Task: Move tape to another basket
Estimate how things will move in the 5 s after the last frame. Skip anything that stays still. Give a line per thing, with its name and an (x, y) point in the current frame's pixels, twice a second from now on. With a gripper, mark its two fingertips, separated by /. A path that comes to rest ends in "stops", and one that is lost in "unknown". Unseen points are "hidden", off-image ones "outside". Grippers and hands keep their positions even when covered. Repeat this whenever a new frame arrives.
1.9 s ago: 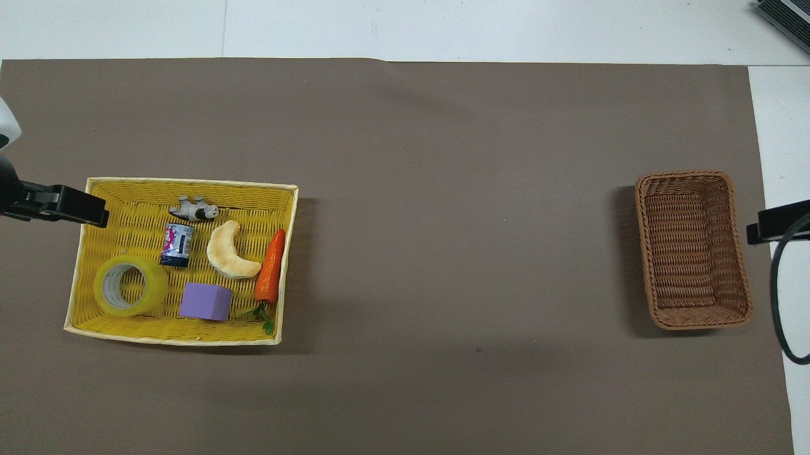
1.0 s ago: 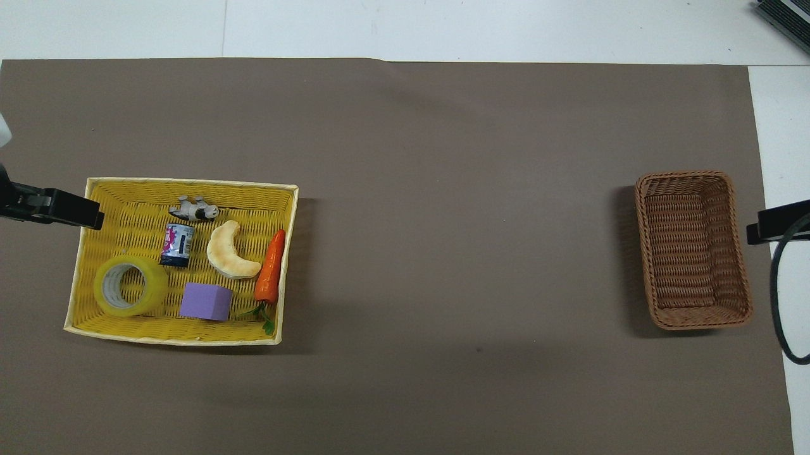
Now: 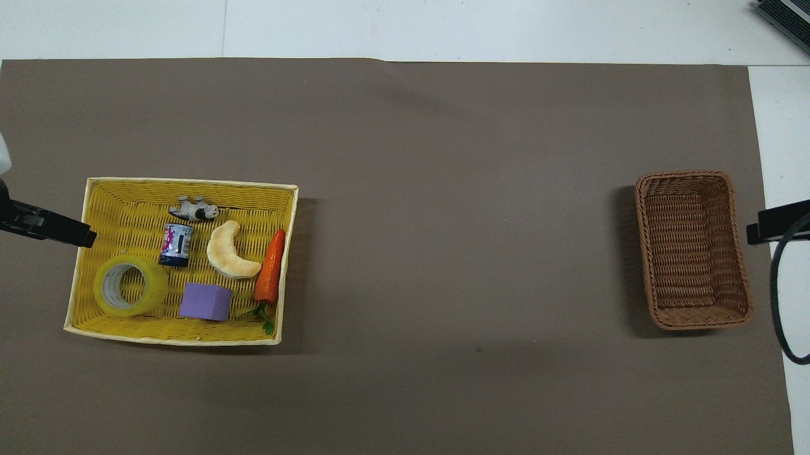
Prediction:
yellow tape roll: (130, 286) (130, 286) (130, 286) (130, 286) (130, 286) (130, 286) (130, 285) (128, 281) (92, 259) (89, 241) (174, 233)
robot's left gripper: (87, 238)/(26, 224) (100, 252)/(48, 238) (121, 266)/(74, 256) (122, 272)/(84, 263) (117, 277)/(83, 270) (119, 279)/(90, 272) (126, 282)/(104, 277) (115, 278)/(105, 276) (78, 257)/(67, 255) (56, 244)/(43, 244) (153, 235)/(139, 237)
robot's right gripper: outside/(755, 234) outside/(755, 234) outside/(755, 234) outside/(755, 234) outside/(755, 234) outside/(755, 234) outside/(761, 235) outside/(761, 236) outside/(758, 239) (772, 245)/(699, 245) (625, 220)/(564, 225)

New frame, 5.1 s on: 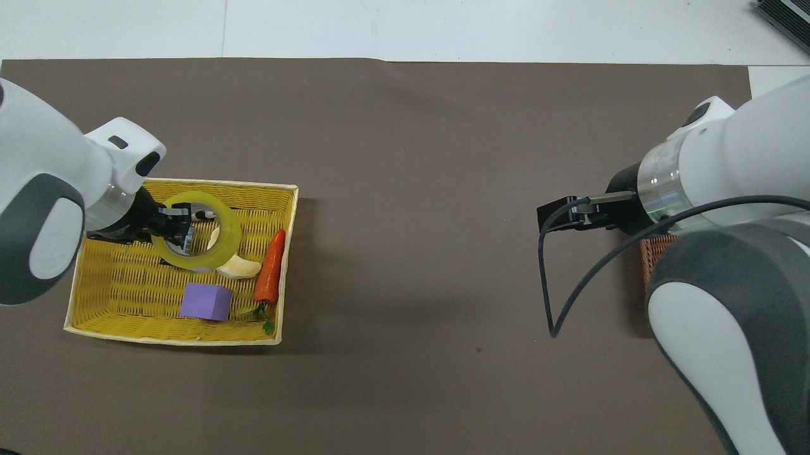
yellow tape roll: (197, 231) (284, 241) (379, 263) (406, 260) (423, 247) (435, 242) (441, 240) (445, 237) (457, 234) (466, 237) (467, 240)
robot's left gripper: (175, 237)/(161, 239) (264, 247)/(251, 250) (363, 267)/(351, 270) (388, 265)/(376, 269) (406, 253)/(395, 258) (415, 248)/(404, 254) (422, 249)/(411, 254) (426, 242)/(393, 260) (449, 245)/(398, 273) (466, 244)/(414, 272) (459, 256)/(405, 278)
robot's right gripper: (608, 221)/(548, 225) (520, 226)/(471, 220) (465, 241)/(416, 232) (483, 244)/(436, 233) (482, 249)/(437, 238) (477, 249)/(443, 242) (471, 253)/(454, 249) (467, 249)/(453, 245) (479, 246)/(466, 242) (483, 247)/(471, 244) (481, 253)/(469, 250)

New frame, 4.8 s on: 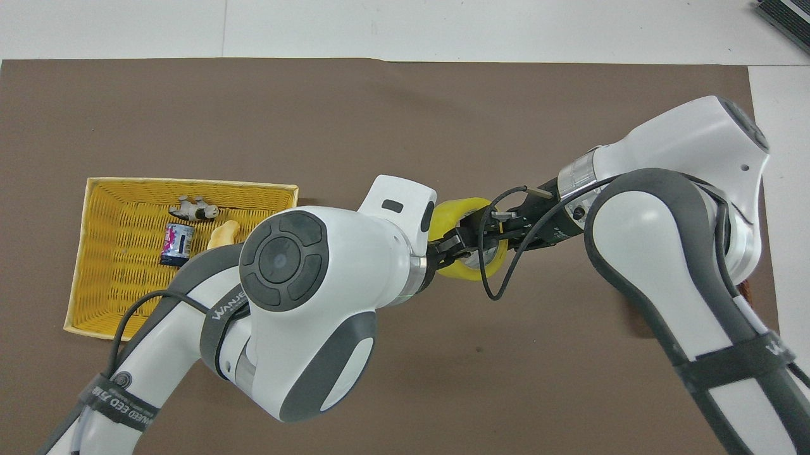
yellow tape roll: (467, 239) (468, 242) (469, 242) (470, 241) (489, 234) (599, 230) (653, 235) (692, 236) (693, 241) (685, 241) (683, 241)
robot's left gripper: (463, 249)/(411, 275) (455, 257)/(398, 274) (456, 250)/(401, 268) (441, 224)/(386, 252) (320, 202)/(265, 230) (188, 198)/(132, 210) (121, 219)/(57, 216) (99, 218)/(29, 213) stops
robot's right gripper: (482, 249)/(470, 246) (481, 255)/(469, 253) (487, 251)/(475, 249) (489, 249)/(478, 247) (506, 243)/(495, 241) (618, 236)/(607, 234) (694, 230)/(682, 232) (711, 225)/(699, 230) (712, 228)/(701, 233) (714, 227)/(696, 236) (730, 206)/(684, 221)

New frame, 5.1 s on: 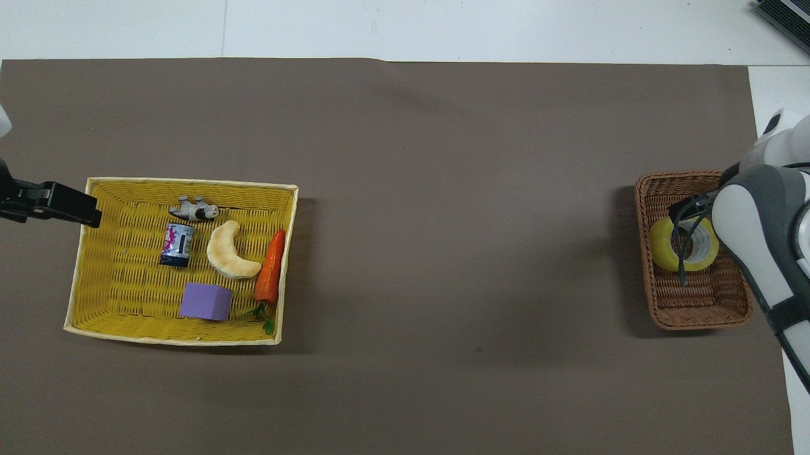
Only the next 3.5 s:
robot's left gripper: (93, 218)/(23, 214) (75, 218)/(1, 213) (66, 221)/outside stops
robot's right gripper: (724, 202)/(676, 216) (716, 213)/(656, 217) (807, 230)/(733, 227) outside/(746, 230) outside/(750, 233) outside/(754, 236) stops

